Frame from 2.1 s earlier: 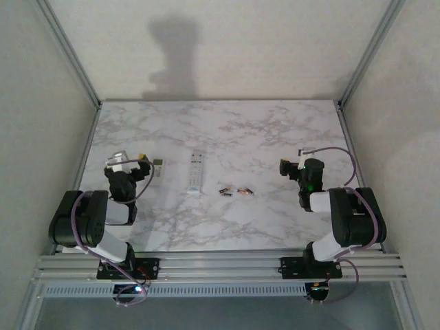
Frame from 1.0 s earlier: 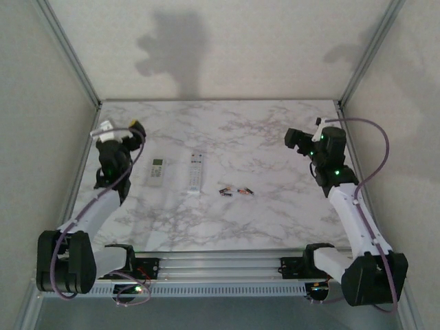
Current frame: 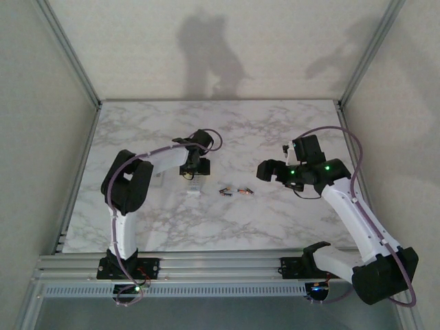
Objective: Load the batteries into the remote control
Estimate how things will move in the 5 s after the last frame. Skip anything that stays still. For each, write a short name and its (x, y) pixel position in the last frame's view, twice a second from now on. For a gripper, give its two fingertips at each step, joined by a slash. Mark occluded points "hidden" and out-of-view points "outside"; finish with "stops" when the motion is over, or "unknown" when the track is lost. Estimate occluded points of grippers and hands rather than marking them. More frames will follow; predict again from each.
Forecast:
long white remote control: (195, 173) (215, 141) (234, 109) (238, 95) (247, 93) (244, 111) (238, 118) (237, 119) (238, 118) stops
white battery cover: hidden hidden hidden hidden (249, 115) (250, 128) (245, 133) stops
robot's left gripper: (189, 171)/(204, 171) (202, 163)/(212, 162) (236, 104)/(240, 101) (242, 94)/(242, 90) (238, 95)/(244, 87) (228, 106)/(235, 101) (236, 108)/(238, 106) (232, 106)/(235, 106) (235, 105)/(237, 106) stops
robot's right gripper: (260, 174)/(282, 181) (261, 162)/(282, 170) (241, 127)/(250, 132) (233, 120)/(235, 123) (236, 119)/(241, 120) (244, 138)/(255, 132) (242, 144)/(253, 137) (242, 129)/(265, 130) (247, 129)/(257, 150) (244, 126)/(251, 144) (244, 127)/(250, 145)

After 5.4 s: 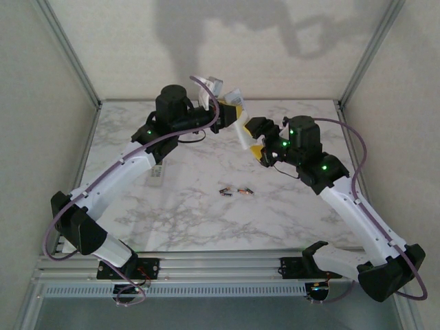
long white remote control: (242, 120) (241, 126) (240, 133) (242, 131) (246, 119) (247, 119) (238, 121) (236, 128) (238, 138) (239, 147) (232, 153)
white battery cover: (247, 135) (246, 141) (244, 147) (248, 148) (250, 135) (254, 145) (260, 194) (263, 213) stops
robot's left gripper: (239, 108)/(241, 109) (239, 115)/(242, 117) (238, 121)/(241, 123) (241, 116)/(244, 118) (245, 109)/(248, 111) (249, 104)/(252, 106) (240, 103)/(244, 104) (231, 124)/(233, 124) (237, 126)/(239, 126) (190, 120)/(211, 119) (185, 144)/(206, 141)
robot's right gripper: (245, 127)/(251, 146) (245, 135)/(252, 152) (244, 141)/(251, 158) (253, 149)/(260, 165) (258, 142)/(270, 154) (247, 136)/(263, 131) (253, 137)/(272, 133) (241, 161)/(259, 155) (234, 150)/(242, 146) (232, 153)/(243, 153) (227, 159)/(236, 160)

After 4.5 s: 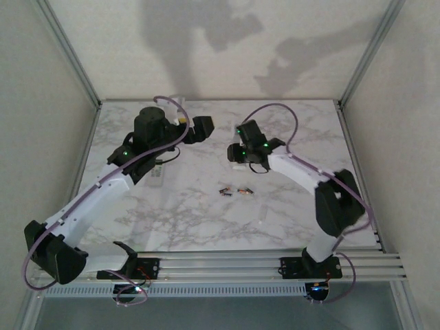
long white remote control: (239, 147) (232, 153) stops
black and orange battery: (249, 190) (249, 190) (249, 190) (249, 190) (249, 190) (249, 190) (250, 189) (250, 186) hidden (231, 155) (230, 160)
robot's left gripper: (190, 120)/(211, 119) (185, 144)/(206, 141) (183, 148)/(203, 144) (186, 153)/(207, 149) stops
robot's right gripper: (232, 153)/(242, 153) (227, 159)/(236, 160) (228, 157)/(243, 159) (243, 170)/(255, 168) (245, 185)/(253, 184) (245, 189)/(251, 188) (248, 189)/(251, 188) (249, 184)/(250, 184) (238, 151)/(239, 151) (231, 152)/(232, 152) (229, 156)/(232, 157)

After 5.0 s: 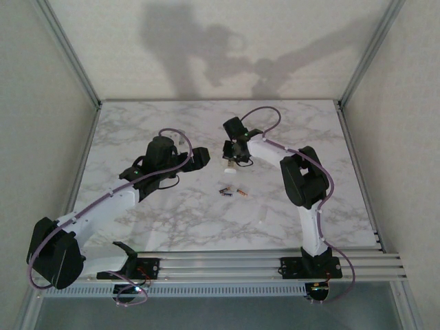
robot's right gripper: (230, 156)/(232, 157) (228, 155)/(233, 156) (232, 150)/(235, 151) (230, 154)/(232, 154) (229, 156)/(231, 157) (229, 158)/(231, 159) (229, 159)/(230, 159) (229, 163)/(230, 164) (230, 159)/(237, 158) (236, 188)/(244, 185) (242, 192)/(245, 191)

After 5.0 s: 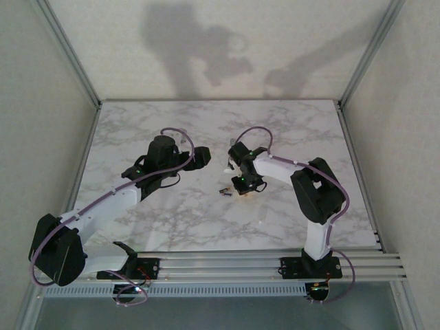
orange battery: (243, 192) (234, 166) (234, 165) stops
robot's right gripper: (242, 192)/(245, 191) (238, 163)/(239, 163) (232, 162)/(233, 162) (230, 162)/(234, 163) (232, 162)/(235, 163) (231, 163)/(234, 164) (232, 163)/(234, 163) (231, 162)/(234, 162) (239, 158)/(247, 160) (256, 206)/(271, 210) (257, 216)/(268, 219)

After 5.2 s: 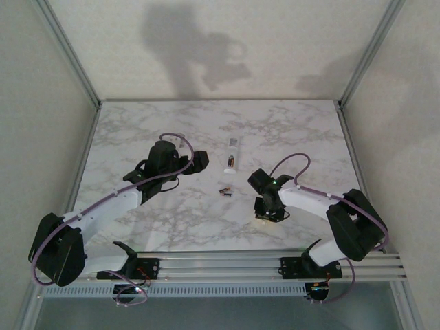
white battery cover: (263, 213) hidden (250, 201) (236, 188) (227, 177) (227, 174) (227, 168) (225, 153) stops
robot's left gripper: (183, 157)/(204, 155) (183, 157)/(204, 155) (183, 158)/(204, 155) (185, 158)/(205, 155) (217, 159)/(224, 155) (225, 168)/(228, 167) (228, 162)/(228, 162) (220, 144)/(220, 143) (218, 142)/(219, 142) stops
robot's right gripper: (261, 217)/(267, 219) (244, 190)/(250, 189) (245, 203)/(249, 202) (234, 191)/(238, 190) (228, 182)/(232, 178) (227, 181)/(230, 177) (227, 175)/(236, 168) (239, 152)/(243, 155) (236, 154)/(238, 157) (231, 152)/(233, 155) (227, 151)/(229, 154)

